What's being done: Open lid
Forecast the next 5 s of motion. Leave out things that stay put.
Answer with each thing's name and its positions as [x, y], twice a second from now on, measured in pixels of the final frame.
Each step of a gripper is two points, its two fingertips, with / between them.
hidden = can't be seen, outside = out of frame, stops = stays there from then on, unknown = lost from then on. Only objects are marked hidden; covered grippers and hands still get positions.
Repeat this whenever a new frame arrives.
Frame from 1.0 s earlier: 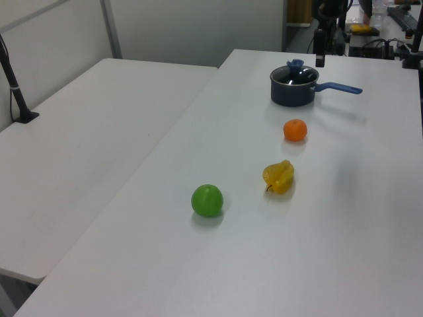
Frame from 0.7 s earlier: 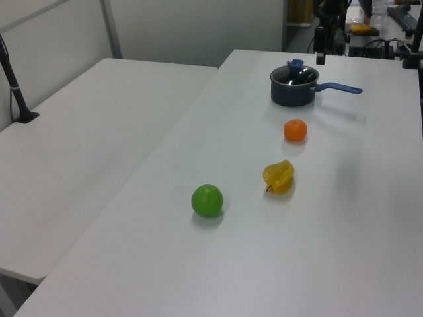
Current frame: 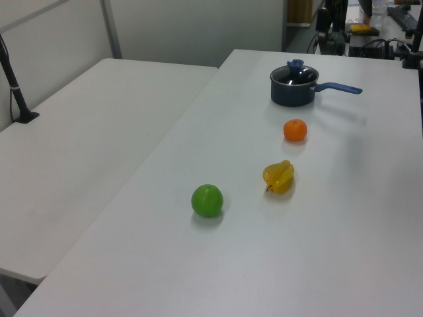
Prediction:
glass lid with blue knob: [294, 74] [294, 74] [294, 74] [294, 74] [294, 74] [294, 74] [295, 73] [292, 65] [269, 72] [257, 114] [252, 146]
robot gripper: [322, 45]/[324, 38] [308, 45]/[313, 39] [292, 60]/[298, 53] [287, 70]/[296, 62] [287, 71]/[297, 64] [289, 69]/[298, 64] [290, 69]/[299, 64] [287, 60]/[296, 56] [265, 66]/[273, 62] [251, 109]/[259, 104] [246, 142]/[254, 137]

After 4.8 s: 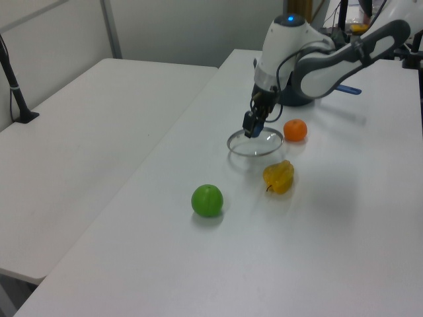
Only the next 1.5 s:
glass lid with blue knob: [255, 141] [247, 154] stops
robot gripper: [249, 136]/[256, 131] [242, 150]/[250, 144] [239, 152]/[249, 145] [243, 133]/[251, 122]

